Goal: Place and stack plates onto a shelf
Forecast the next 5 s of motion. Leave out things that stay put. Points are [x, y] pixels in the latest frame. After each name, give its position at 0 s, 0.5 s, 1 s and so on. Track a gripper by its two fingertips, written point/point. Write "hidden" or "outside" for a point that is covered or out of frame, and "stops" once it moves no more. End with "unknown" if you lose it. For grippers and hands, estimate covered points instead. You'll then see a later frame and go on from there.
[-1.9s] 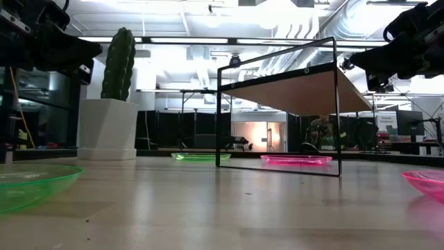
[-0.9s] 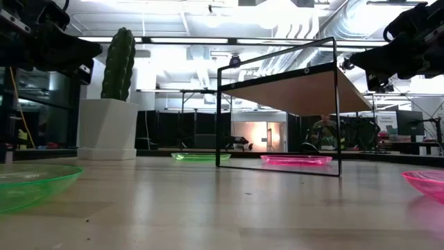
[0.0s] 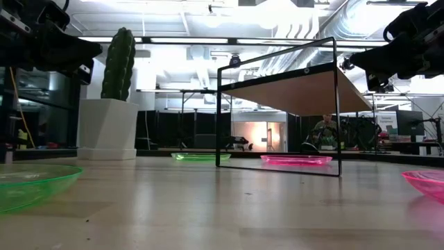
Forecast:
pink plastic plate: [432, 185] [432, 185] [432, 185] [432, 185] [432, 185] [432, 185] [432, 185] [430, 182] [426, 186] [423, 198] [423, 199]
robot's right gripper: [350, 62]/[350, 62] [350, 62]/[350, 62] [350, 62]/[350, 62] outside outside outside outside outside outside outside outside

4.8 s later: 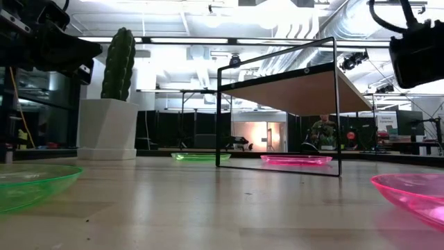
pink plastic plate: [423, 198] [423, 201] [413, 202] [369, 135] [326, 33] hidden hidden hidden [207, 8] [194, 11] [149, 19]
wooden shelf with black frame: [295, 100] [295, 100] [295, 100] [295, 100] [309, 87] [338, 65] [350, 64] [343, 75] [328, 94] [323, 99] [304, 101]
robot's right gripper: outside outside outside [400, 138]/[400, 138] outside outside outside [243, 9]/[243, 9] [217, 44]/[217, 44] [210, 50]/[210, 50] [172, 49]/[172, 49]

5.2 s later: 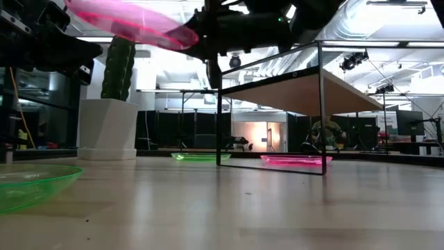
pink plastic plate: [132, 22] hidden hidden hidden hidden [350, 85] hidden hidden hidden hidden hidden
robot's right gripper: [161, 36]/[161, 36] outside [244, 0]/[244, 0] [352, 40]/[352, 40] [359, 80]/[359, 80] [355, 86]/[356, 87] [344, 70]/[357, 76] [374, 40]/[379, 51] [414, 106]/[415, 109] [386, 155]/[386, 155] [361, 163]/[361, 163]

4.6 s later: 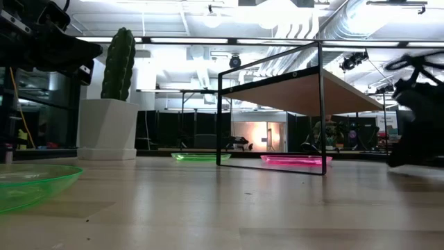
pink plastic plate: [296, 160] [296, 160] [296, 160] [296, 160] [295, 160] [295, 160] [298, 143] [295, 141] [322, 151] [357, 163] [393, 174]
wooden shelf with black frame: [297, 101] [297, 101] [297, 101] [295, 101] [292, 101] [288, 101] [287, 101] [288, 100] [289, 100] [291, 99] [293, 99]
robot's right gripper: [384, 161]/[384, 161] [356, 161]/[356, 161] [344, 153]/[344, 153] [338, 162]/[338, 162] [333, 150]/[333, 150] [318, 151]/[318, 151] [317, 162]/[317, 162] [317, 166]/[317, 166] [359, 171]/[359, 171] [438, 178]/[438, 178] [433, 142]/[433, 142]

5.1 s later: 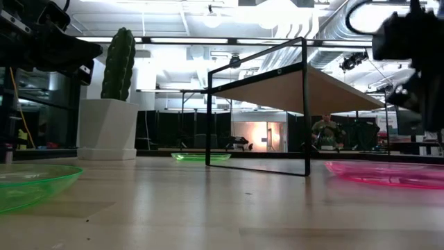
pink plastic plate: [393, 174] [393, 174] [393, 174] [392, 173] [390, 171] [397, 166] [391, 52] hidden hidden [413, 160] [407, 165]
robot's right gripper: [429, 127]/[429, 127] [420, 125]/[420, 125] [398, 140]/[404, 148] [401, 153]/[410, 167] [415, 169]/[416, 171] [428, 134]/[428, 134] [431, 68]/[431, 68] outside outside outside outside

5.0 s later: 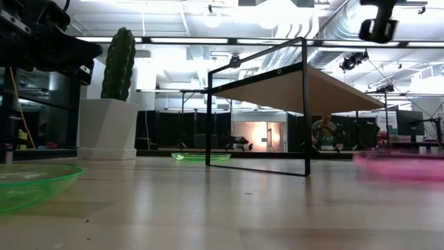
pink plastic plate: [407, 165] [407, 169] [407, 169] [403, 169] [399, 169] [394, 169] [400, 128] [402, 12] hidden hidden hidden
robot's right gripper: outside [433, 43]/[433, 43] [432, 101]/[442, 111] outside [433, 171]/outside [439, 161]/[439, 162] outside outside outside outside outside

